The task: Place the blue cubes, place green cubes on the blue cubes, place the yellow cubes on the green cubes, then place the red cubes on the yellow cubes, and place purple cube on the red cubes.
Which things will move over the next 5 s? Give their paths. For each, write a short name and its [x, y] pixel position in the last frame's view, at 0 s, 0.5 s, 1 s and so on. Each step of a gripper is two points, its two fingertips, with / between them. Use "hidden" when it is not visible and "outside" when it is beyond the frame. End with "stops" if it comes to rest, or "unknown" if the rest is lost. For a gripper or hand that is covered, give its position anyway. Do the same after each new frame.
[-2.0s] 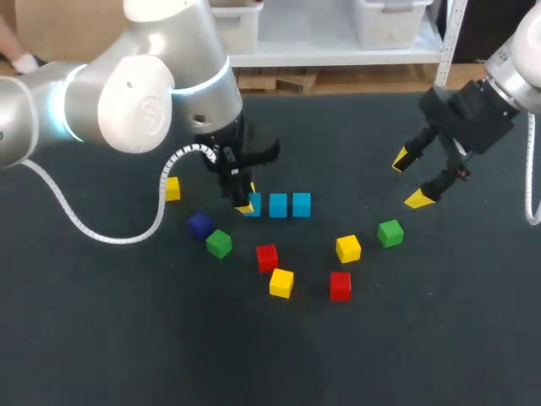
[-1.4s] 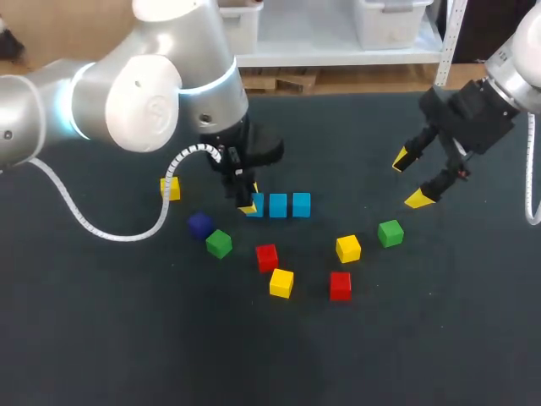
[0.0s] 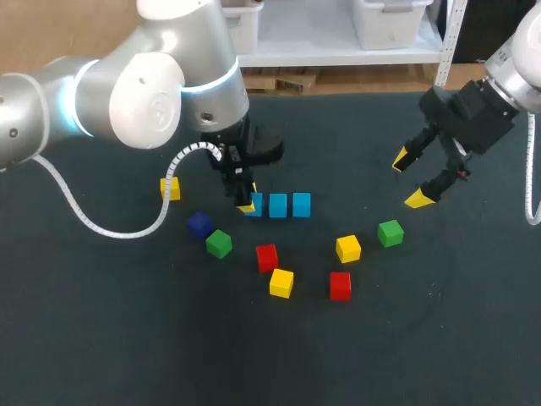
robot's left gripper: [251, 196]/[250, 208] [252, 192]/[249, 214] [246, 173]/[241, 208] [219, 161]/[214, 197] [184, 153]/[174, 191] [174, 147]/[159, 186] stops
robot's right gripper: [409, 203]/[398, 169] [409, 203]/[398, 169] [409, 203]/[398, 169] [409, 203]/[398, 169] [409, 203]/[398, 169] [409, 203]/[398, 169] [409, 203]/[398, 169] [434, 213]/[407, 178] [419, 239]/[392, 201] [411, 246]/[386, 209] [405, 242]/[387, 217]

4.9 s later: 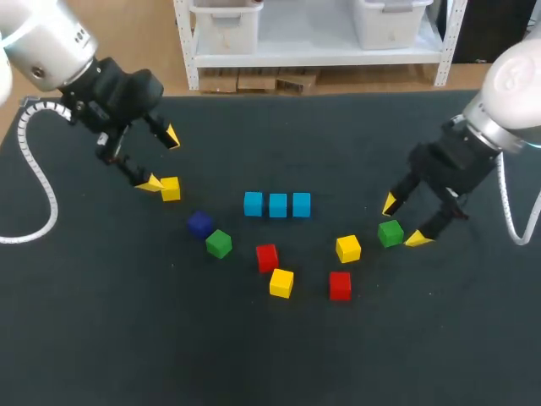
green cube: [391, 233] [389, 233] [380, 213] [339, 190] [304, 187] [290, 188] [292, 190] stops
robot's right gripper: [407, 243]/[387, 215] [396, 236]/[387, 224] [385, 216]/[379, 203] [341, 194]/[339, 181] [305, 189]/[305, 177] [293, 192]/[293, 180] [296, 194]/[296, 182] stops

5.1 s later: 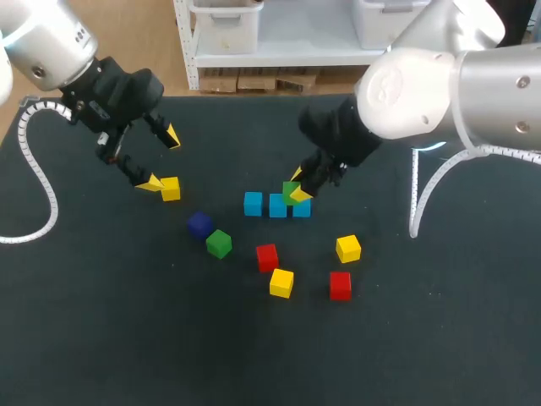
robot's left gripper: [174, 146]/[160, 186] [174, 146]/[160, 186] [174, 146]/[160, 186] [174, 146]/[160, 186] [174, 146]/[160, 186] [174, 146]/[160, 186] [189, 158]/[168, 198] [220, 189]/[188, 228] [235, 212]/[201, 248] [232, 218]/[200, 253] [225, 228]/[202, 254]
robot's right gripper: [295, 197]/[295, 186] [295, 197]/[295, 186] [295, 199]/[295, 185] [299, 199]/[300, 167] [340, 192]/[341, 159] [367, 201]/[367, 167] stops

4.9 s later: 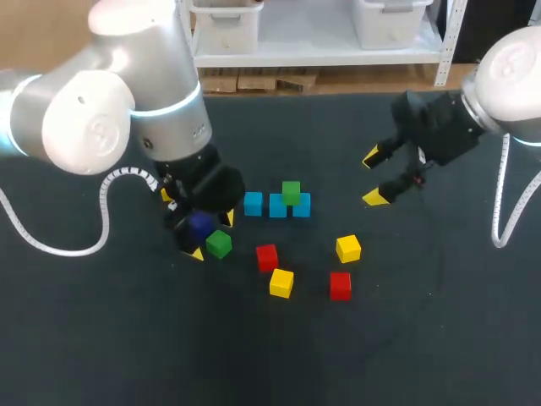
green cube: [219, 244] [219, 245] [220, 230] [226, 201] [237, 188] [252, 189] [260, 188] [265, 189] stops
robot's left gripper: [228, 225]/[200, 256] [219, 235]/[208, 248] [220, 227]/[210, 239] [221, 178]/[214, 191] [235, 176]/[231, 188] [250, 178]/[246, 190] [260, 176]/[257, 188] [262, 178]/[259, 190] stops

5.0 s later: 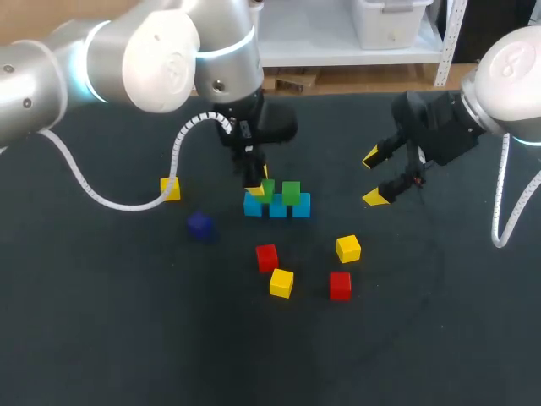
robot's left gripper: [262, 180]/[259, 192] [261, 181]/[258, 193] [264, 173]/[256, 199] [257, 151]/[244, 185] [227, 148]/[212, 184] [205, 147]/[191, 185] [195, 150]/[181, 189] stops
robot's right gripper: [368, 200]/[368, 166] [368, 200]/[368, 166] [368, 200]/[368, 166] [368, 200]/[368, 166] [368, 200]/[368, 166] [368, 200]/[368, 166] [368, 200]/[368, 166] [367, 199]/[367, 164] [353, 219]/[356, 180] [325, 265]/[331, 221] [299, 294]/[305, 249]

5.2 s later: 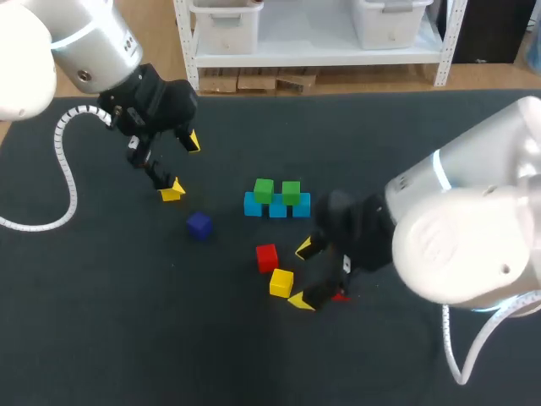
yellow cube: [281, 283] [281, 283] [281, 283] [281, 283] [286, 263] [295, 231] [298, 194] [284, 179] [278, 173] stops
robot's right gripper: [295, 301]/[301, 257] [284, 308]/[292, 263] [285, 295]/[289, 272] [285, 290]/[289, 275] [284, 283]/[287, 267] [303, 234]/[304, 219] [306, 199]/[306, 185] [289, 183]/[289, 170] [283, 178]/[284, 165] stops

